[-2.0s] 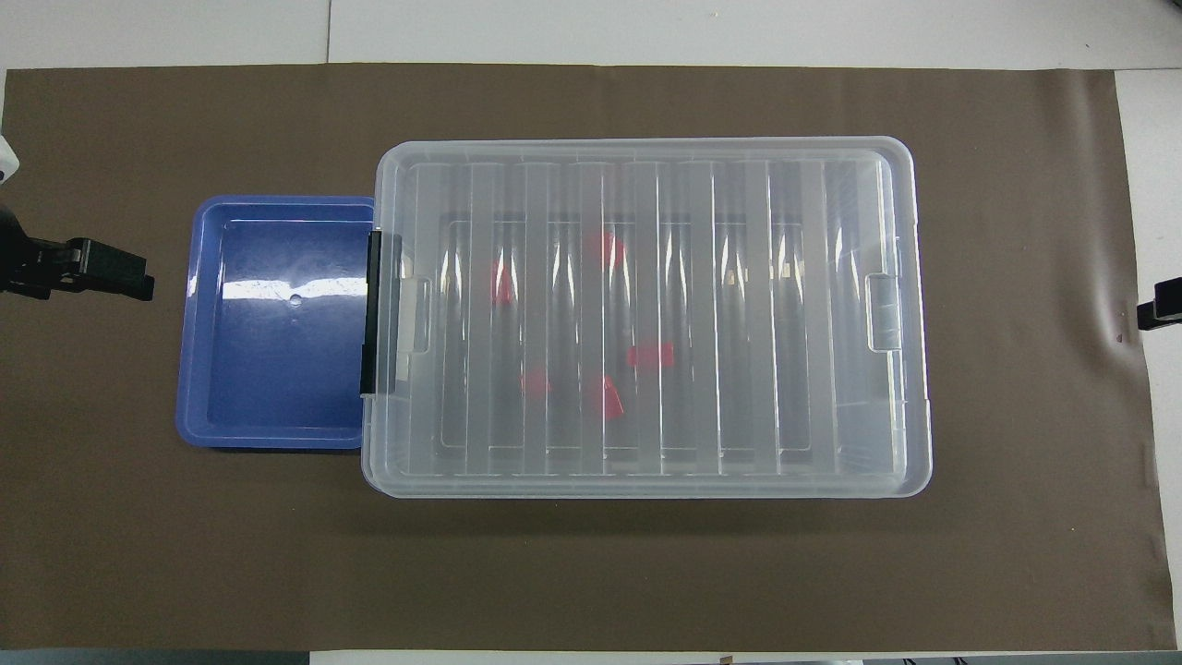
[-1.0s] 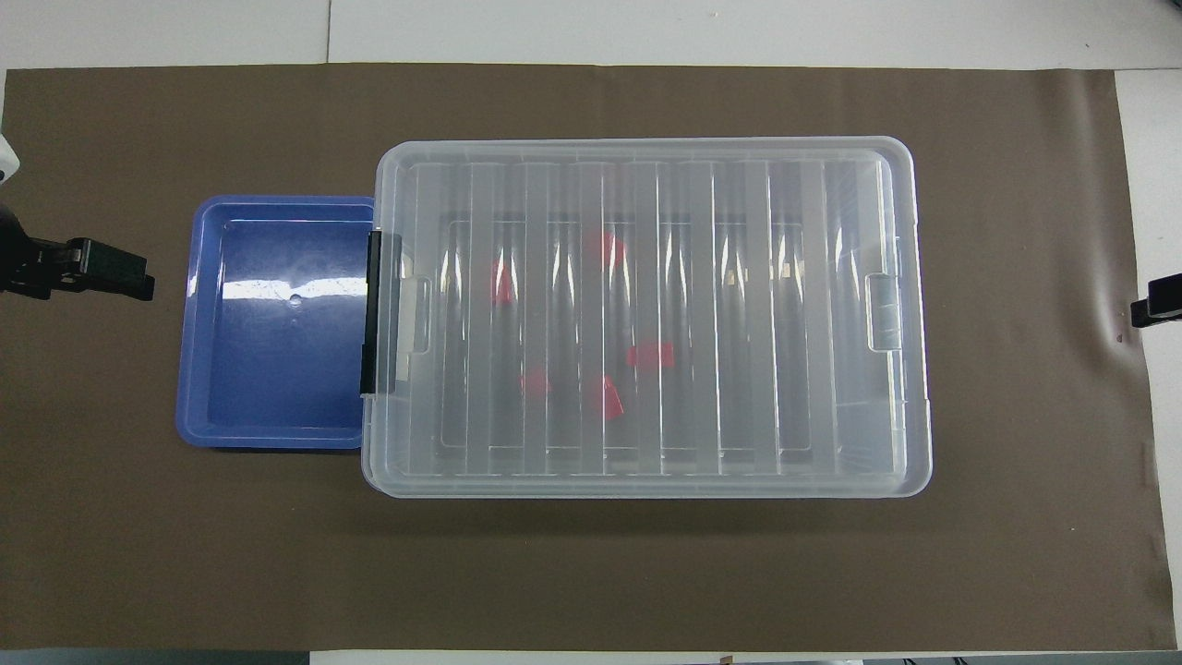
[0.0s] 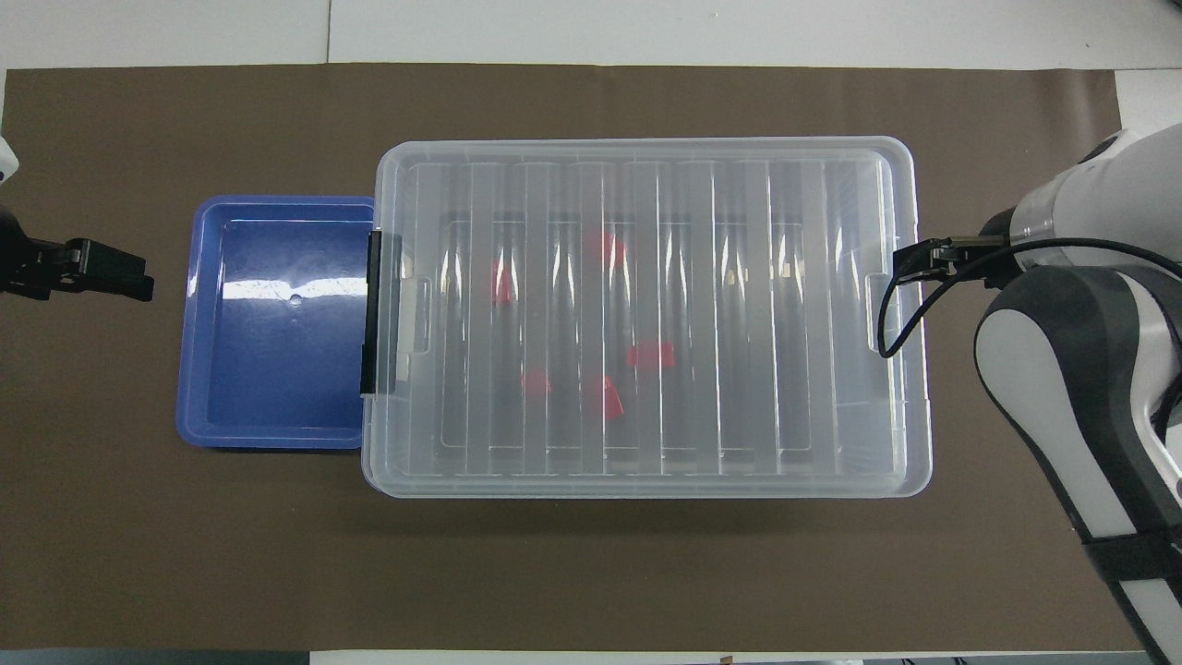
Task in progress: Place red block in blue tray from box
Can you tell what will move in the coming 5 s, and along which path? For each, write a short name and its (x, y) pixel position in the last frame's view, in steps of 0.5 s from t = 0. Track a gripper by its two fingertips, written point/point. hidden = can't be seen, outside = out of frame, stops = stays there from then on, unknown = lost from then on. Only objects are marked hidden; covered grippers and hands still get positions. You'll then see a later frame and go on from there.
clear plastic lid: (646, 316) (649, 316) (666, 316) (689, 316) (709, 316) (742, 317) (772, 319) (793, 321) (815, 322) (830, 323) (837, 323)
robot's left gripper: (139, 287)/(42, 287) (139, 288)/(42, 288) (139, 288)/(41, 288) (138, 285)/(41, 285) (138, 284)/(40, 284) (141, 282)/(44, 282) (146, 284)/(49, 283) (149, 285)/(53, 284) (182, 285)/(86, 279) (309, 286)/(215, 275) (428, 295)/(339, 286)
robot's right gripper: (987, 275)/(906, 272) (973, 288)/(896, 285) (998, 291)/(921, 283) (1022, 290)/(944, 283) (1036, 287)/(958, 282) (1071, 287)/(993, 284) (1109, 292)/(1031, 290) (1125, 294)/(1047, 294) (1146, 296)/(1068, 299) (1165, 300)/(1087, 304) (1169, 301)/(1091, 305)

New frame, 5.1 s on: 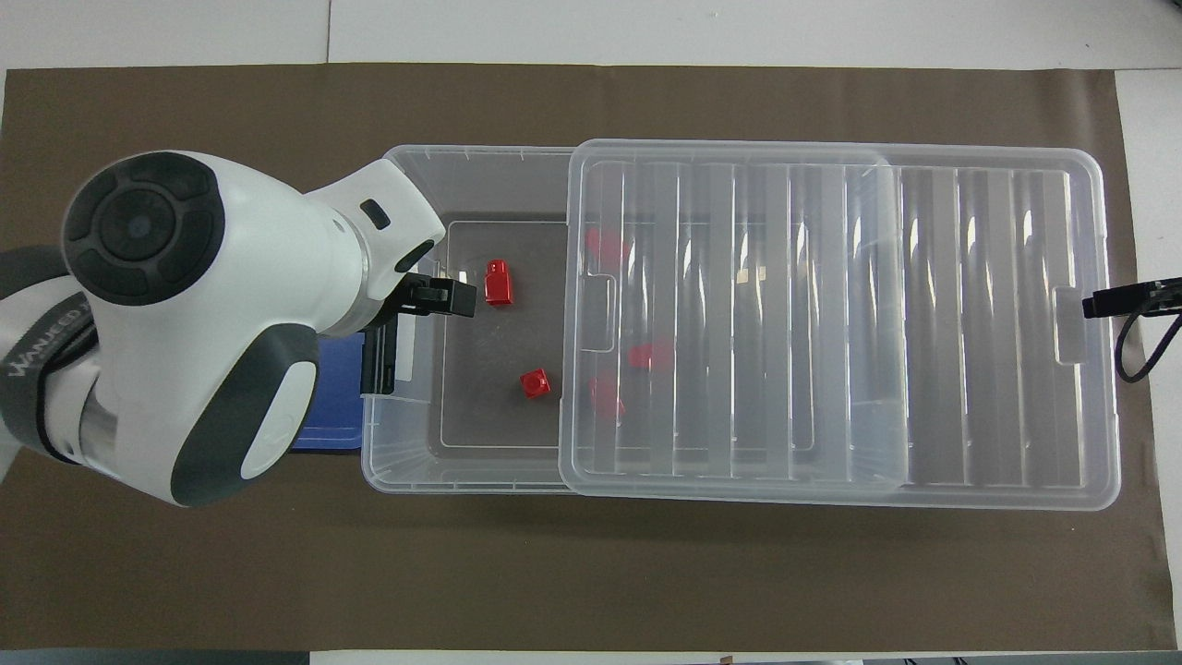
red block: (497, 283) (497, 283) hidden hidden hidden hidden hidden (429, 285) (314, 274) (258, 276) (264, 292)
robot's left gripper: (451, 298)/(365, 289) (503, 291)/(427, 287) (522, 291)/(452, 290) (533, 293)/(468, 292) (530, 293)/(467, 293) (514, 294)/(485, 294) (495, 293)/(470, 293) (457, 311)/(428, 312) (318, 301)/(288, 302) (283, 302)/(256, 301) (275, 310)/(251, 310)
robot's right gripper: (1169, 301)/(1092, 306) (1178, 302)/(1100, 308) outside/(1105, 297) outside/(1102, 292) outside/(1097, 319) outside/(1097, 344) outside/(1093, 345) outside/(1095, 344) outside/(1112, 345) stops

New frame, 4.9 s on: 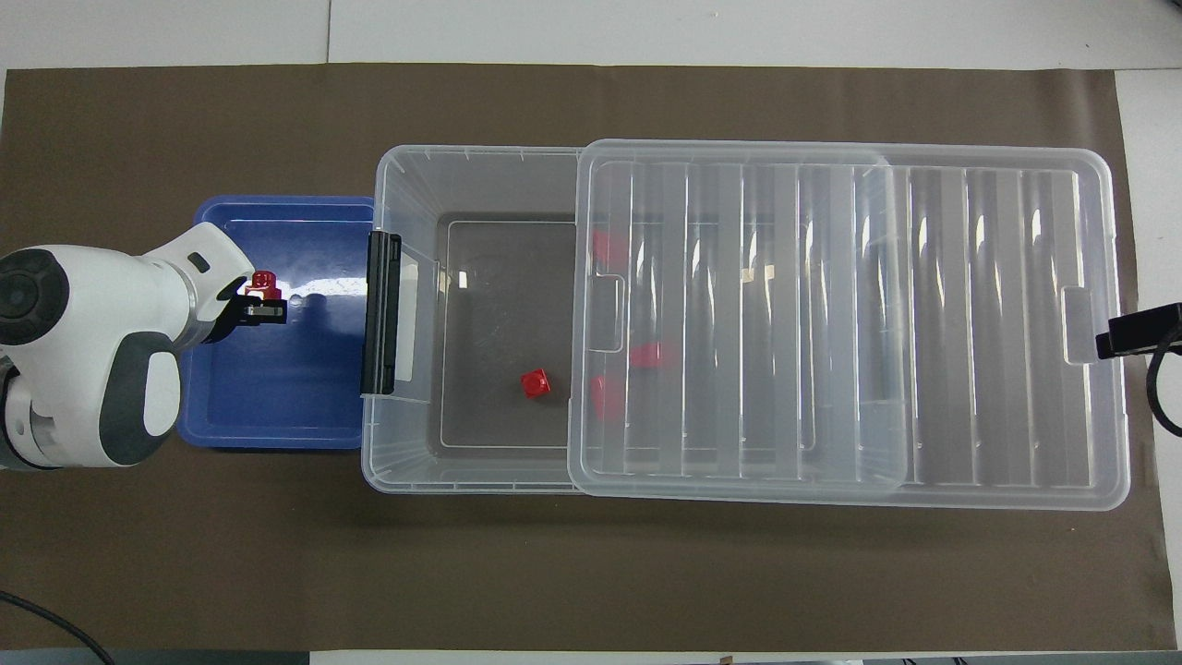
clear plastic lid: (846, 323) (846, 323) (846, 323) (846, 323) (846, 323) (846, 323) (830, 321) (806, 320) (775, 317) (741, 316) (712, 316)
robot's left gripper: (276, 308)/(252, 308) (287, 314)/(264, 314) (303, 314)/(250, 312) (262, 297)/(186, 294) (175, 279)/(83, 278) (90, 277)/outside (92, 279)/outside (106, 293)/(5, 296) stops
robot's right gripper: outside/(1107, 345) outside/(1123, 347) outside outside (1153, 341)/(1152, 341) (1124, 332)/(1123, 332) (1103, 327)/(1102, 327) (1077, 321)/(1077, 321) (1047, 316)/(1046, 316) (1014, 313)/(1013, 313) (987, 311)/(986, 311)

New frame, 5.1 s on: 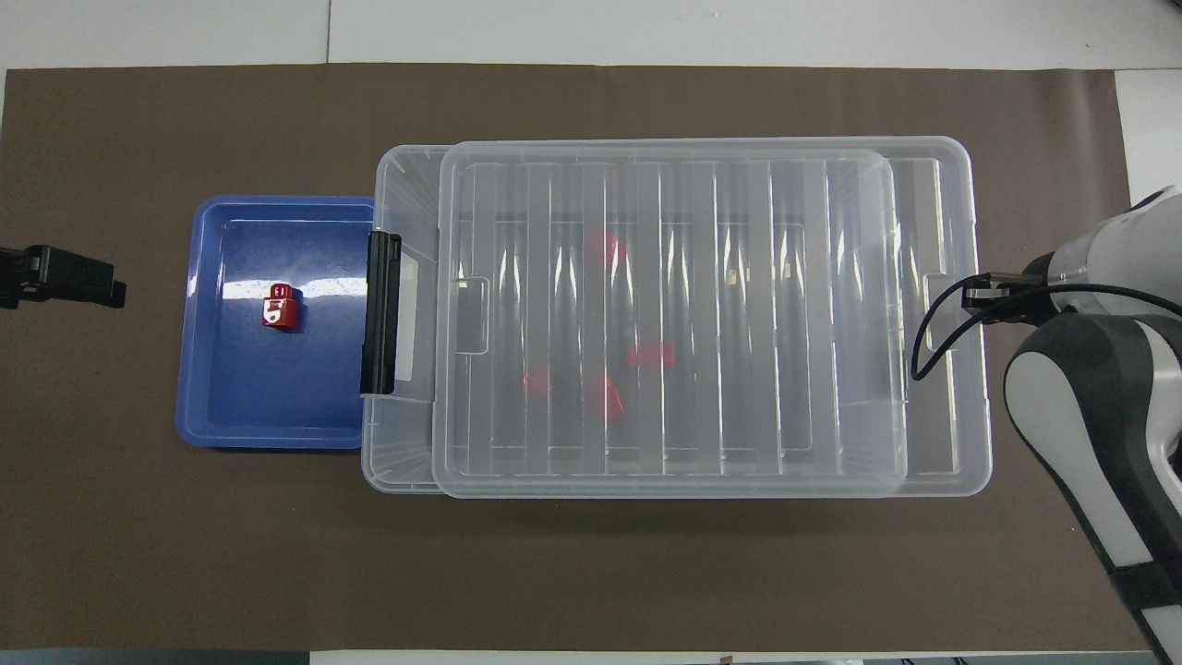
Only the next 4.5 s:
clear plastic lid: (709, 316) (689, 316) (677, 316) (658, 316) (635, 318) stops
robot's right gripper: (983, 311)/(982, 311) (963, 311)/(962, 311) (953, 311)/(953, 311) (934, 312)/(933, 312) (918, 314)/(918, 314) (932, 318)/(932, 317) (1061, 335)/(1051, 333) outside/(1120, 344) outside/(1121, 323) outside/(1097, 322)

